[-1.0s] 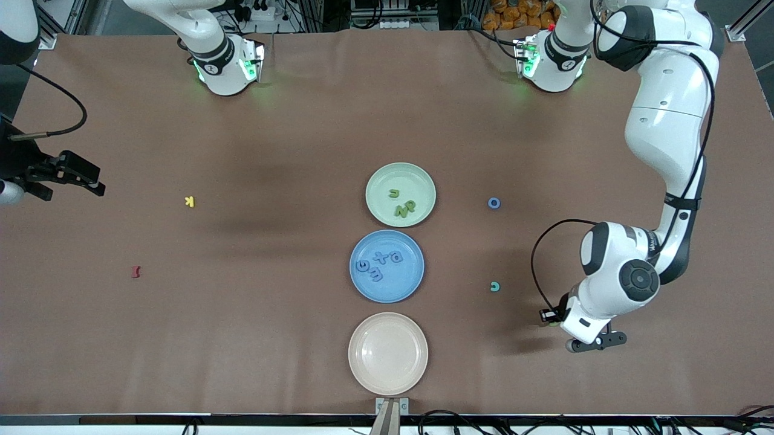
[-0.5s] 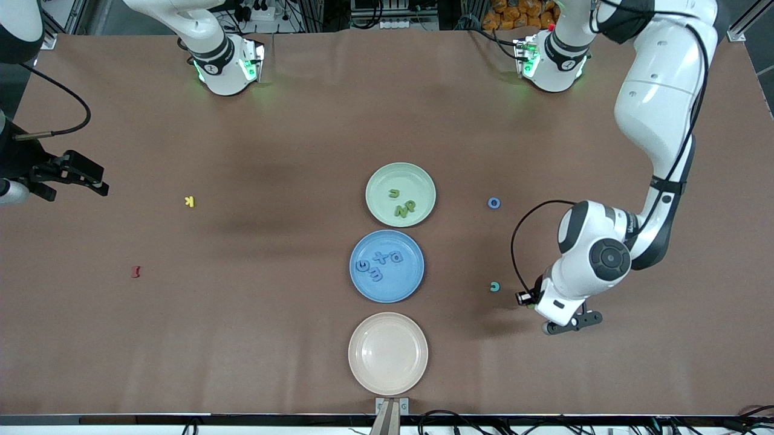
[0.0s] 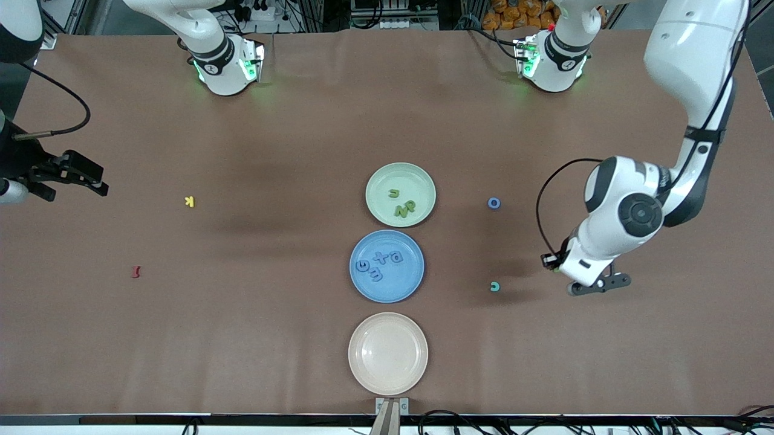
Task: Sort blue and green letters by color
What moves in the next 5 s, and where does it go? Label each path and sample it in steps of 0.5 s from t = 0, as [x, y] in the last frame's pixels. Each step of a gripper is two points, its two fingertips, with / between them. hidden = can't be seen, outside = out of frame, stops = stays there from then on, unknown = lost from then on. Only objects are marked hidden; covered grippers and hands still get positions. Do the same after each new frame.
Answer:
green letter B: hidden [549, 234] [517, 230] hidden hidden [408, 190] stops
robot's left gripper: [551, 266]/[562, 264] [557, 241]/[567, 240] [511, 233]/[521, 231] [448, 215]/[458, 213] [405, 190]/[416, 187] [421, 222]/[448, 207] [503, 265]/[530, 242] [527, 256]/[558, 236] [547, 234]/[581, 220] [606, 209]/[644, 198] [666, 173]/[714, 165]

